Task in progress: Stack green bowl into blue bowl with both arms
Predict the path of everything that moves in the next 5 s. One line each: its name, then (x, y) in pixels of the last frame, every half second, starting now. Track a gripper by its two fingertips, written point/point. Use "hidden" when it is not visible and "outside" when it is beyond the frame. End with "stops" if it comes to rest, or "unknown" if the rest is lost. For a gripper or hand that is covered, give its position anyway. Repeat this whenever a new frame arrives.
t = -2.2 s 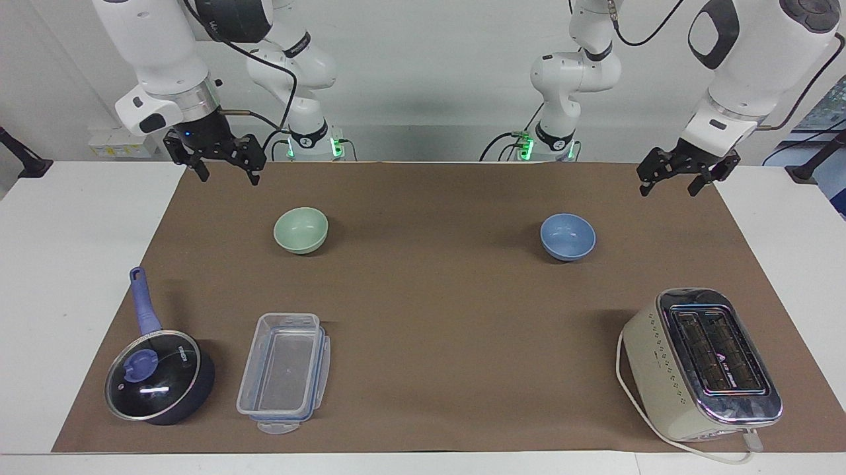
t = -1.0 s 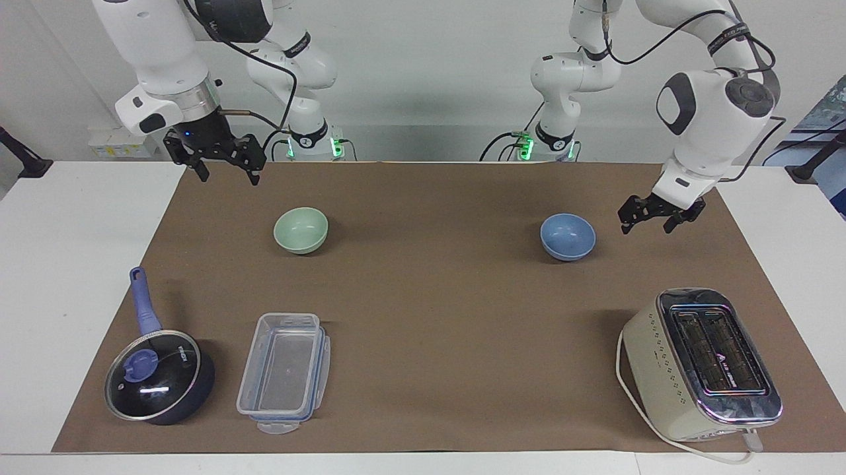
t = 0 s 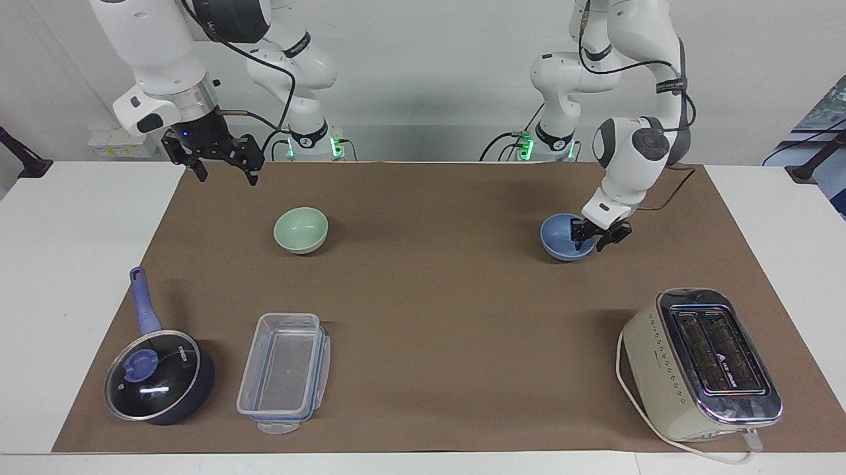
blue bowl: (567, 237) (566, 244) (547, 242) (480, 225) (434, 217) stops
robot's left gripper: (579, 249)/(600, 250) (592, 249)/(593, 249) (573, 248)/(575, 248) (501, 233)/(503, 234) (455, 226)/(456, 226) (446, 226)/(466, 229) (485, 234)/(520, 236) (566, 234)/(604, 238) (625, 202)/(668, 205) (643, 180)/(689, 182) (645, 180)/(691, 182)
robot's right gripper: (205, 177)/(252, 181) (205, 177)/(252, 181) (205, 177)/(252, 181) (204, 177)/(250, 181) (203, 177)/(249, 182) (201, 182)/(247, 186) (218, 199)/(261, 203) (242, 216)/(280, 218) (251, 228)/(286, 230) (256, 231)/(290, 231) (273, 234)/(283, 234)

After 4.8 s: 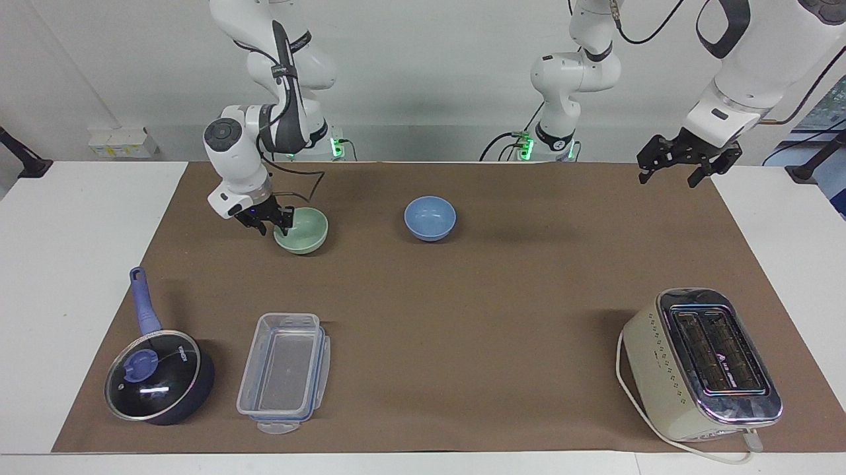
green bowl: (300, 231) (303, 232) (342, 218) (390, 207) (422, 203) (428, 211) stops
robot's right gripper: (264, 233)/(286, 233) (279, 233)/(281, 233) (320, 218)/(322, 218) (364, 207)/(366, 207) (396, 207)/(397, 206) (401, 214)/(402, 213) (406, 211)/(407, 211) (406, 214)/(407, 214) (401, 215)/(413, 214) (375, 205)/(408, 205) (285, 187)/(323, 187)

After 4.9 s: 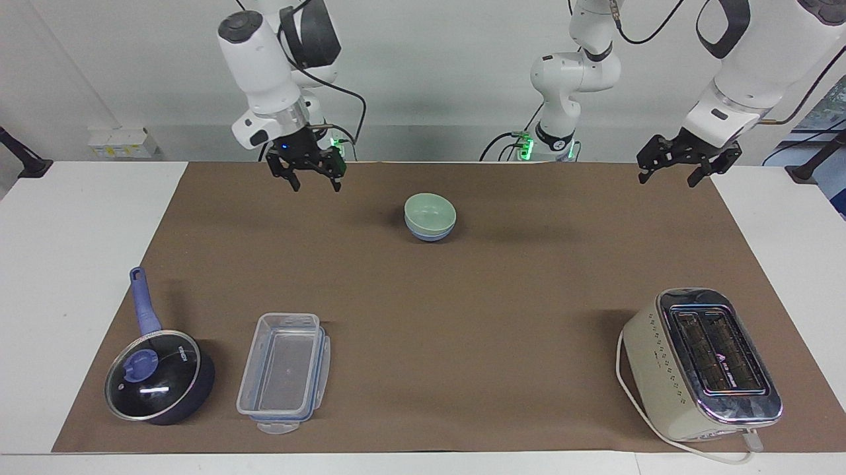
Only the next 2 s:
robot's right gripper: (299, 189)/(337, 189) (224, 181)/(270, 186) (212, 189)/(260, 195) (218, 183)/(265, 191) (217, 182)/(263, 189)

